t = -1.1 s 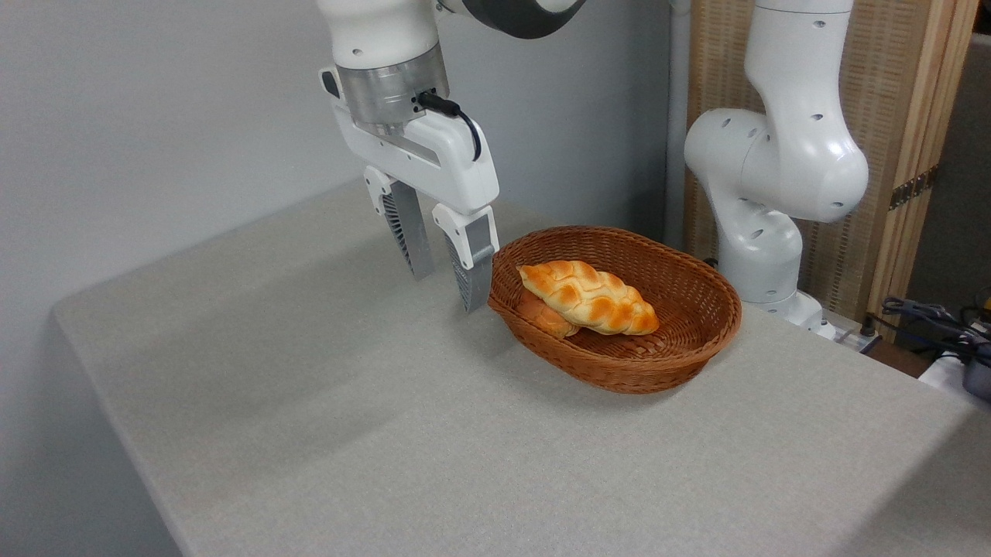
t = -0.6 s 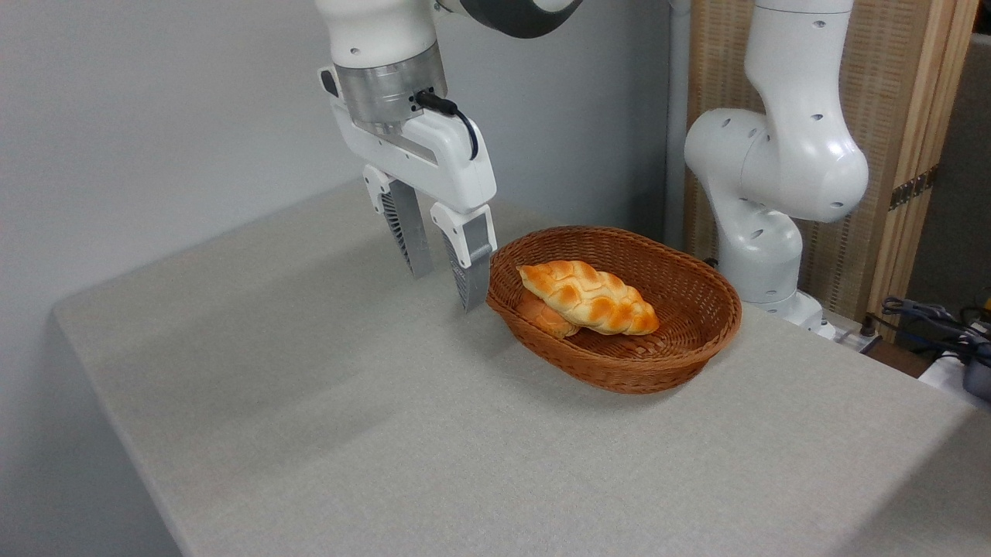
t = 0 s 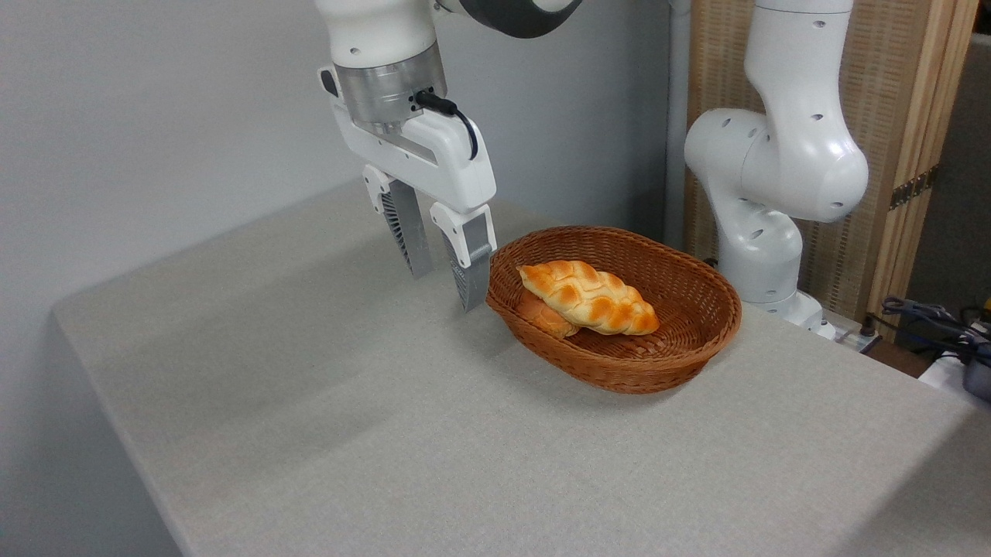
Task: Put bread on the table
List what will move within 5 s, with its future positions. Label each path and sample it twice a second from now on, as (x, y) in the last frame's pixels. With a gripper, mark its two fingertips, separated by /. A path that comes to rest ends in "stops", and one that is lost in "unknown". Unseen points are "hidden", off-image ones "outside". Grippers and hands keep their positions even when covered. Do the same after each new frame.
robot gripper: (472, 309)/(420, 277) (472, 309)/(420, 277) (472, 309)/(420, 277) (472, 309)/(420, 277) (474, 309)/(421, 278) (468, 312)/(422, 278) (486, 312)/(455, 273) (519, 310)/(509, 264) (552, 309)/(562, 254) (570, 308)/(585, 258) (574, 305)/(585, 267)

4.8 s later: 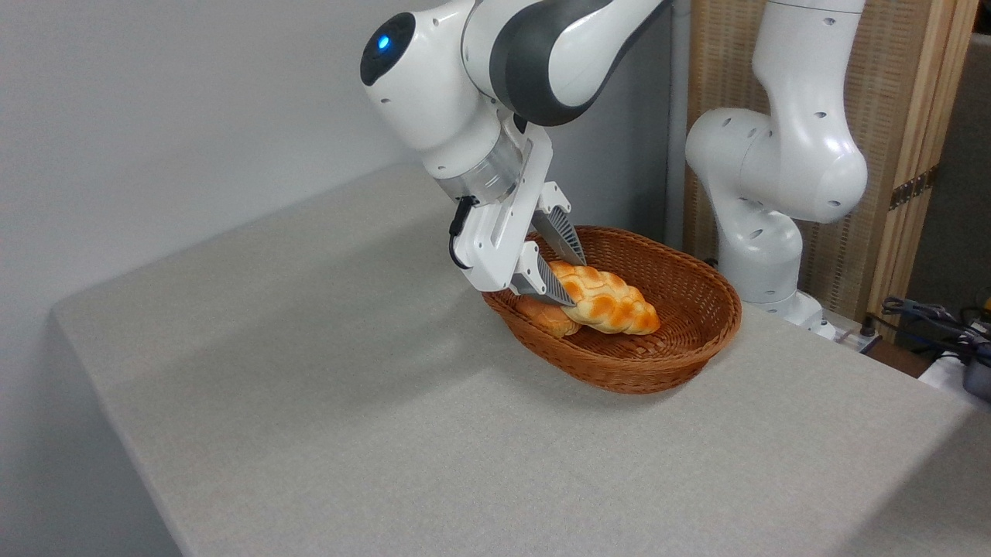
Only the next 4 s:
long braided bread loaf: (593, 299) (593, 299) (560, 274) (513, 279) (461, 327) (432, 368) (406, 395) stops
robot gripper: (574, 306)/(585, 266) (574, 303)/(584, 268) (543, 268)/(551, 244) (492, 269)/(501, 252) (434, 319)/(445, 300) (414, 352)/(431, 320) (404, 367)/(432, 309) (393, 342)/(395, 286) (409, 334)/(373, 289)

